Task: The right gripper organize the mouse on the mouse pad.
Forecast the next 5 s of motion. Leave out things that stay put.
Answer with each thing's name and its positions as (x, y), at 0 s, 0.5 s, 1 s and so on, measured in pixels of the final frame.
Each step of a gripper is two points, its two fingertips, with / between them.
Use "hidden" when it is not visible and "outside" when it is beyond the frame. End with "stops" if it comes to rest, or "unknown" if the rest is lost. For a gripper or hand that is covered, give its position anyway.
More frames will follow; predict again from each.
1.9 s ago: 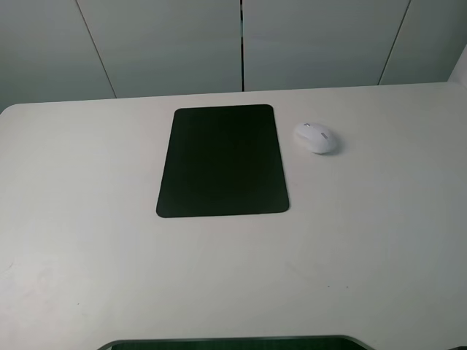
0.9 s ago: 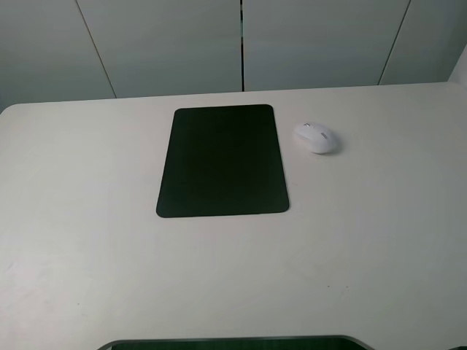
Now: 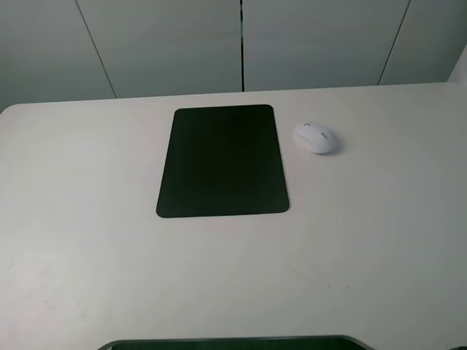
white computer mouse: (315, 138) (315, 138) (315, 138) (315, 138) (315, 138) (315, 138) (315, 138) (317, 138) (318, 138) (317, 131) (316, 124)
right gripper: outside outside (395, 140)/(466, 122) (330, 144)/(385, 129) (293, 128)/(336, 114) (299, 133)/(340, 121) (298, 126)/(337, 114) (296, 139)/(334, 128) (296, 145)/(333, 134) (298, 138)/(332, 127) (299, 130)/(330, 120)

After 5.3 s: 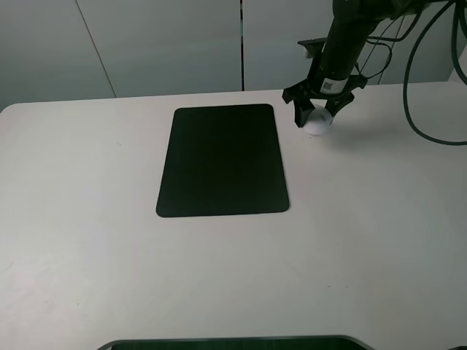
white computer mouse: (316, 120) (274, 135) (239, 147) (231, 150) (226, 153) stops
right gripper: (300, 126)/(330, 117) (258, 139)/(290, 133) (223, 148)/(257, 146) (215, 152)/(247, 150) (208, 155)/(246, 154) (230, 148)/(277, 147) (292, 131)/(346, 133) (354, 114)/(414, 118) (431, 102)/(458, 104) outside outside

